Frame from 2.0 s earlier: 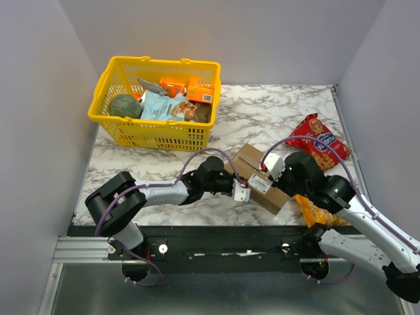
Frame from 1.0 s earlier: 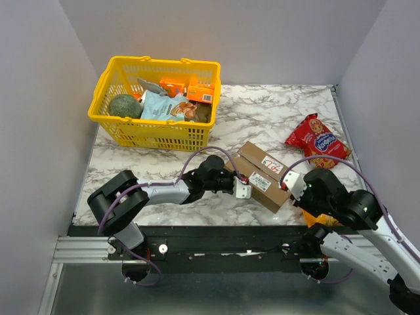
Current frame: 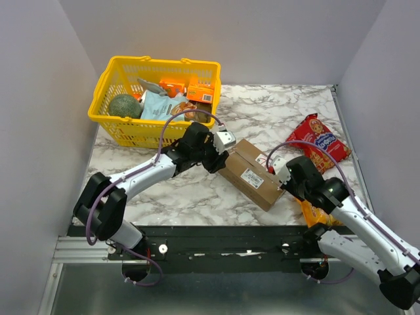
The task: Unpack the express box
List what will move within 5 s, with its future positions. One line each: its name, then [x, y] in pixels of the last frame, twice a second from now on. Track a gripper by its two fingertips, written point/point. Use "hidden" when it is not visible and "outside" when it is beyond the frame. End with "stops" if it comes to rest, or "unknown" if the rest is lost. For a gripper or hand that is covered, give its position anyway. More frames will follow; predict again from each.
brown cardboard express box: [253, 175] [252, 172] [248, 168] [244, 165] [244, 165] [241, 161] [237, 159] [237, 159] [237, 160] [239, 160] [243, 160]
yellow utility knife: hidden hidden hidden hidden [285, 166] [279, 159] [278, 156] [278, 156] [278, 156] [279, 156] [282, 157]
robot's left gripper: [220, 157]/[226, 166] [215, 169]/[219, 178] [208, 181]/[211, 189] [203, 161]/[210, 167] [208, 158]/[216, 163] [207, 165]/[214, 170] [190, 151]/[199, 155] [204, 146]/[214, 149] [203, 163]/[212, 167] [189, 154]/[199, 156] [205, 160]/[215, 164]
robot's right gripper: [298, 187]/[299, 186] [287, 177]/[288, 175] [280, 168]/[281, 166] [290, 160]/[291, 159] [285, 163]/[286, 162] [278, 156]/[280, 155] [277, 151]/[279, 151] [277, 151]/[278, 151] [276, 152]/[277, 151] [276, 152]/[277, 152] [280, 152]/[281, 152]

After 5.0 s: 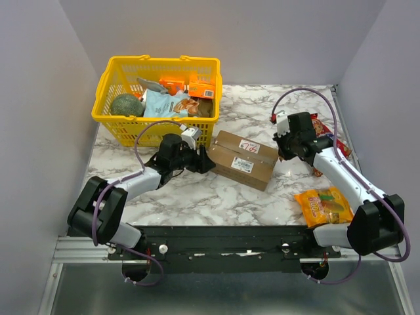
brown cardboard express box: [243, 160] [249, 165] [226, 167] [223, 169] [219, 171] stops
yellow utility knife: [282, 157] [284, 156] [263, 161] [260, 157] [258, 152] [265, 147] [277, 145] [275, 151] [272, 152] [269, 154] [266, 156]
robot's left gripper: [206, 161]/[215, 164] [216, 179]/[222, 187] [192, 174]/[197, 183] [183, 178]/[187, 190] [188, 164]/[192, 178] [219, 132]/[224, 144] [224, 154]/[225, 169] [239, 151]/[240, 165] [233, 150]/[236, 164] [231, 175]/[230, 188] [231, 175]/[230, 189]
robot's right gripper: [280, 152]/[281, 152] [282, 153]/[283, 152] [259, 160]/[260, 159] [256, 157]/[257, 156] [261, 148]/[261, 148] [259, 147]/[259, 146] [279, 148]/[279, 149] [278, 149]/[278, 150] [276, 149]/[276, 150] [271, 152]/[271, 153] [268, 156]/[268, 157]

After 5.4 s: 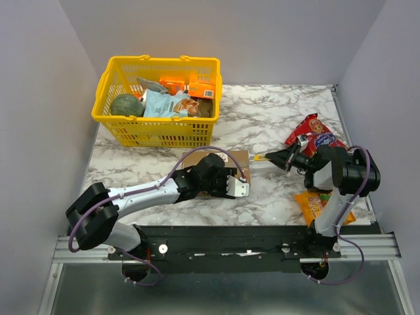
brown cardboard express box: [216, 173] [216, 173] [216, 172] [217, 171] [219, 169] [221, 166] [222, 164] [223, 163] stops
yellow utility knife: [264, 157] [264, 156] [265, 157] [266, 158] [267, 159] [269, 161] [269, 166] [269, 171] [276, 165] [282, 154] [275, 140]
robot's left gripper: [230, 175]/[230, 189] [231, 177]/[230, 190] [231, 175]/[232, 187] [232, 173]/[234, 184] [231, 173]/[234, 183] [230, 171]/[232, 180] [231, 170]/[233, 179] [234, 167]/[236, 175] [235, 167]/[238, 176] [200, 152]/[201, 154] [183, 171]/[183, 171]
robot's right gripper: [266, 156]/[266, 157] [266, 155]/[266, 156] [266, 156]/[266, 157] [267, 157]/[267, 158] [267, 159]/[268, 159] [272, 160]/[272, 161] [271, 164]/[271, 164] [271, 170]/[271, 171] [279, 159]/[280, 160] [289, 154]/[290, 154] [280, 136]/[281, 135]

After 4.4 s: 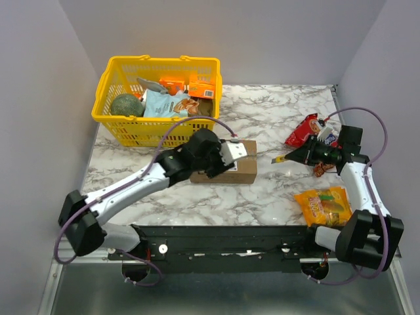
brown cardboard express box: [223, 161] [223, 161] [230, 160] [237, 173] [239, 177] [234, 187] [234, 197] [236, 202] [228, 201] [218, 199] [218, 199]
yellow utility knife: [284, 158] [278, 141] [268, 136] [263, 135] [280, 145] hidden hidden hidden [246, 167] [237, 156] [258, 183]
robot's left gripper: [222, 158]/[226, 168] [180, 170]/[180, 170] [192, 169]/[193, 173] [217, 182]/[217, 188] [197, 167]/[198, 170] [207, 172]/[208, 175] [210, 202]/[209, 205] [194, 214]/[194, 215] [199, 219]/[198, 220] [186, 217]/[186, 217] [191, 170]/[195, 177]
robot's right gripper: [287, 156]/[288, 156] [280, 140]/[281, 140] [269, 134]/[270, 133] [258, 137]/[259, 136] [286, 132]/[287, 131] [277, 159]/[278, 158] [242, 152]/[243, 151] [268, 166]/[268, 164] [247, 167]/[247, 166] [228, 153]/[229, 152] [264, 187]/[264, 185]

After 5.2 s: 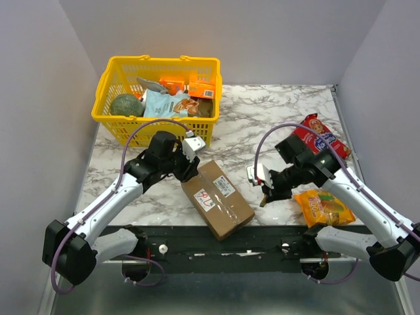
brown cardboard express box: [218, 199] [217, 199] [209, 187] [205, 180] [207, 180] [212, 182] stops
yellow utility knife: [266, 199] [251, 212] hidden [253, 173] [255, 176] [251, 166] [261, 153] [271, 146] [274, 149] [274, 151] [271, 157]
robot's left gripper: [193, 166]/[198, 172] [193, 172]/[198, 178] [189, 172]/[193, 178] [163, 163]/[167, 166] [164, 175]/[167, 178] [174, 191]/[175, 195] [166, 185]/[167, 191] [194, 157]/[195, 166] [208, 154]/[213, 162] [207, 152]/[216, 163] [212, 155]/[219, 163]
robot's right gripper: [265, 199]/[265, 198] [250, 212]/[249, 210] [249, 184]/[249, 182] [253, 171]/[254, 170] [255, 177]/[256, 176] [246, 164]/[247, 163] [267, 149]/[268, 148] [271, 145]/[272, 144] [276, 149]/[277, 148] [277, 145]/[278, 145] [274, 153]/[274, 154]

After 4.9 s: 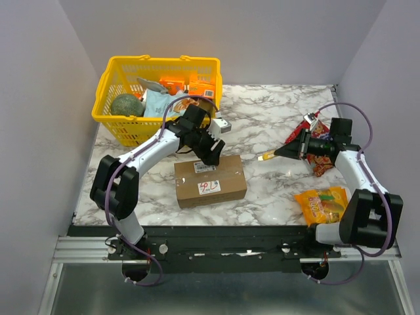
yellow utility knife: [272, 154] [269, 165] [266, 165] [264, 157] [262, 157] [260, 158] [258, 159] stops
robot's left gripper: [211, 154]/[218, 163] [213, 160]/[216, 166] [210, 160]/[212, 164] [209, 156]/[210, 161] [206, 162]/[208, 169] stops
robot's right gripper: [275, 152]/[275, 152] [272, 157]/[273, 157] [269, 162]/[269, 163] [265, 157]/[264, 157] [265, 157]/[265, 157] [263, 156]/[263, 157] [259, 159]/[259, 159] stops

